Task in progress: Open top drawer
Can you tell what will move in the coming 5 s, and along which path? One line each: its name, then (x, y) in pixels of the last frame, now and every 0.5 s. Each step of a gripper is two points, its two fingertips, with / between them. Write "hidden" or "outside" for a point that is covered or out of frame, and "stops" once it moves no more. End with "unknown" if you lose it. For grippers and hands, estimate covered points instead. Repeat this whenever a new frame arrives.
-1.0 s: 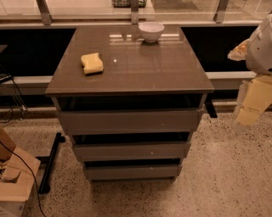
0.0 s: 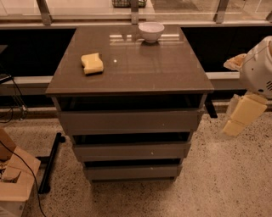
gripper with yellow fingers: (224, 65)/(222, 136) (209, 69)/(200, 136) (200, 74)/(192, 137) (195, 81)/(184, 142) (182, 96)/(173, 153) (172, 102)/(159, 153) (165, 102)/(151, 147) (162, 101)/(148, 140) (160, 103)/(145, 136) (158, 106)/(145, 134) (155, 108)/(146, 132)

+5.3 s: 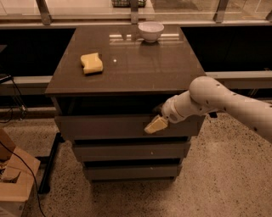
grey top drawer: (130, 119) (130, 121) (130, 122) (130, 124) (130, 127) (130, 129) (130, 129) (130, 132) (130, 135) stops
gripper with yellow fingers: (154, 110)/(146, 131) (154, 112)/(147, 133) (154, 115)/(148, 135) (154, 118)/(150, 138) (153, 124)/(151, 139) (150, 126)/(149, 144) (152, 122)/(146, 167) (153, 130)/(148, 167) (152, 137)/(149, 162) (154, 133)/(152, 176) (155, 130)/(153, 180)

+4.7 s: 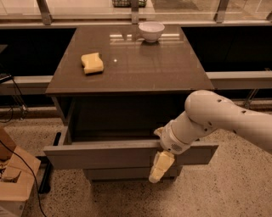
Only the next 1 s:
gripper with yellow fingers: (154, 132)/(153, 181) (156, 132)/(155, 181) (158, 138)/(162, 182)

